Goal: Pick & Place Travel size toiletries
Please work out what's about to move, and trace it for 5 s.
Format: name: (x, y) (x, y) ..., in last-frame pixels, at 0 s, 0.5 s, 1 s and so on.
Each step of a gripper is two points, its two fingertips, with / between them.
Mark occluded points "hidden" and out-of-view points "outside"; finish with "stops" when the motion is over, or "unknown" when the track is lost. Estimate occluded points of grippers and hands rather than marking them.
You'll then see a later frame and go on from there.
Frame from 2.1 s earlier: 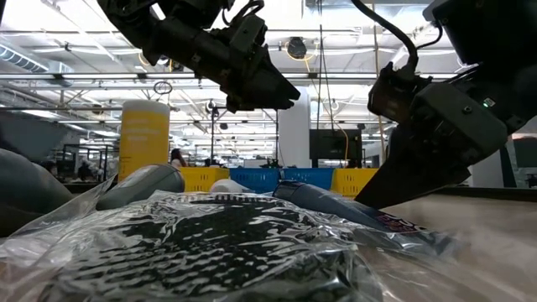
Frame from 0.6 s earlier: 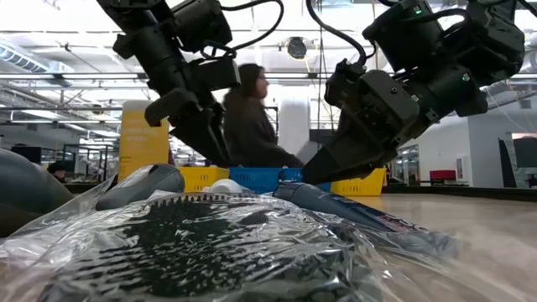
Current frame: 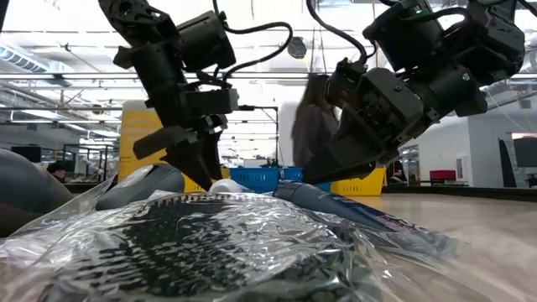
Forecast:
small white tube: hidden hidden hidden hidden (244, 173) (248, 140) (236, 125) (220, 134) (211, 138) (213, 138) (201, 159)
robot's left gripper: (220, 181)/(212, 189) (214, 186)/(205, 195) (216, 191)/(205, 199) (216, 197)/(211, 200) (218, 188)/(216, 189) (227, 140)/(226, 142) (216, 131)/(217, 133) (203, 140)/(205, 141) (198, 144)/(200, 145) stops

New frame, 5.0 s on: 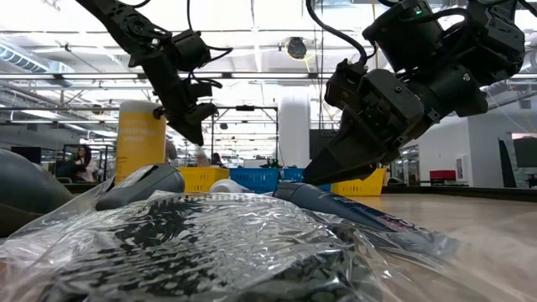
white toothpaste tube: hidden hidden hidden hidden hidden hidden hidden (248, 179) (258, 163) (267, 141) (269, 123)
white round-capped bottle: (228, 190) (228, 190) (228, 190) (228, 190) (228, 190) (228, 190) (228, 190) (223, 189) (216, 189) stops
robot's left gripper: (199, 144)/(203, 145) (205, 144)/(209, 144) (230, 131)/(234, 130) (244, 120)/(247, 118) (248, 115)/(251, 113) (249, 112)/(253, 110) (251, 108)/(254, 105) (252, 106)/(255, 103) (253, 106)/(255, 103) (256, 95)/(256, 88) (256, 95)/(256, 89)
robot's right gripper: (308, 174)/(308, 181) (309, 174)/(309, 181) (324, 172)/(319, 182) (334, 179)/(329, 186) (313, 207)/(312, 211) (299, 205)/(301, 207) (297, 205)/(299, 206) (296, 201)/(297, 201) (297, 159)/(297, 159) (301, 130)/(301, 131) (301, 120)/(301, 120)

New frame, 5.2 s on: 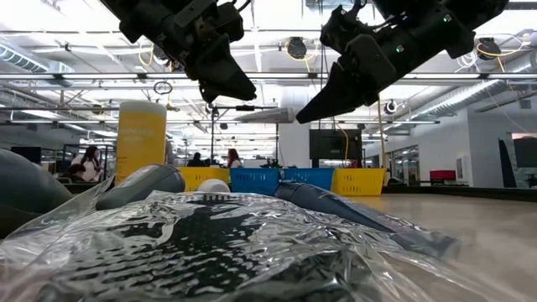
white toothpaste tube: (270, 116) (276, 113) (280, 100) (281, 86) (281, 79) (282, 80) (282, 85) (268, 115) (230, 141) (209, 145) (197, 149)
robot's left gripper: (254, 97)/(254, 91) (246, 107)/(246, 99) (246, 101)/(246, 91) (257, 80)/(257, 69) (259, 75)/(259, 74) (260, 74)/(260, 74) (260, 75)/(260, 75) (252, 110)/(252, 110) (221, 129)/(221, 129) (201, 132)/(201, 132) (198, 134)/(198, 134)
robot's right gripper: (301, 118)/(301, 118) (308, 113)/(308, 113) (309, 108)/(309, 108) (309, 84)/(309, 84) (310, 85)/(310, 85) (310, 87)/(312, 86) (314, 95)/(317, 93) (321, 105)/(325, 104) stops

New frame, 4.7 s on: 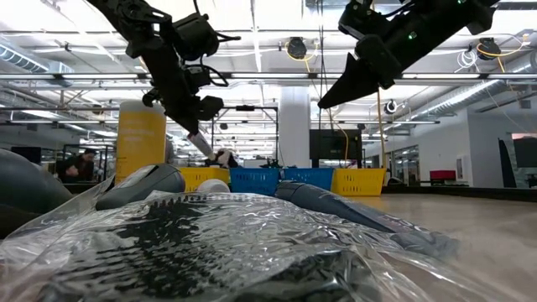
white toothpaste tube: (201, 144) (194, 153) hidden hidden hidden hidden hidden hidden hidden hidden hidden
robot's left gripper: (197, 133)/(197, 133) (197, 134)/(198, 134) (196, 133)/(201, 135) (218, 142)/(221, 140) (200, 140)/(203, 134) (171, 133)/(175, 123) (158, 119)/(167, 96) (141, 146)/(168, 112) (140, 171)/(173, 140) (151, 180)/(183, 152) (156, 220)/(190, 196)

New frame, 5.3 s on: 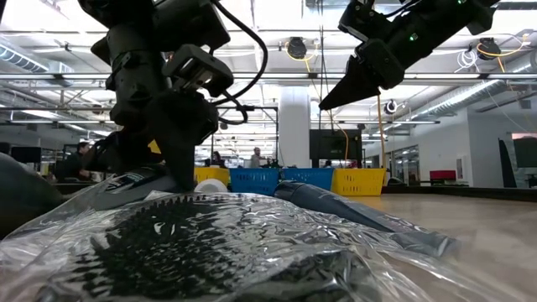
gray deodorant stick: (139, 190) (137, 186) (199, 117) (247, 75) (276, 63) (291, 58) (302, 52) (303, 54) (304, 56) (305, 58) (309, 67)
robot's left gripper: (160, 219)/(184, 201) (174, 196)/(196, 174) (223, 111)/(236, 85) (262, 67)/(271, 48) (277, 45)/(286, 30) (293, 40)/(302, 25) (299, 33)/(309, 18) (297, 37)/(309, 20) (293, 48)/(307, 33) (275, 69)/(291, 64) (278, 73)/(294, 63)
robot's right gripper: (322, 106)/(324, 104) (322, 106)/(324, 104) (319, 102)/(322, 102) (307, 72)/(307, 82) (296, 57)/(299, 67) (291, 59)/(297, 68) (289, 65)/(295, 73) (290, 66)/(293, 70) (290, 66)/(294, 70) (299, 82)/(303, 85) (310, 98)/(315, 99)

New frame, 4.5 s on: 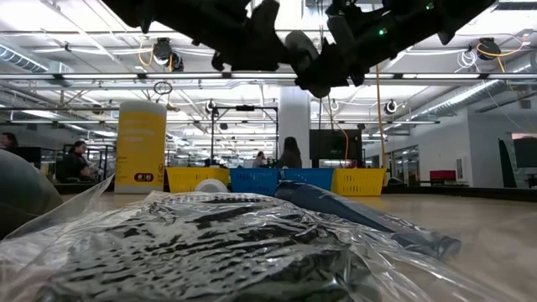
gray deodorant stick: (305, 58) (309, 67) (324, 99) (339, 132) (340, 144) (340, 154) (340, 161) hidden hidden hidden hidden
robot's left gripper: (277, 68)/(293, 61) (277, 73)/(293, 64) (289, 70)/(302, 52) (290, 65)/(304, 47) stops
robot's right gripper: (299, 82)/(303, 85) (309, 97)/(314, 98) (330, 124)/(335, 124) (342, 147)/(348, 147) (346, 164)/(353, 164) (344, 163)/(353, 164) (344, 164)/(353, 163) (342, 151)/(354, 151) (323, 133)/(330, 139) (317, 111)/(316, 123) (350, 82)/(338, 103)

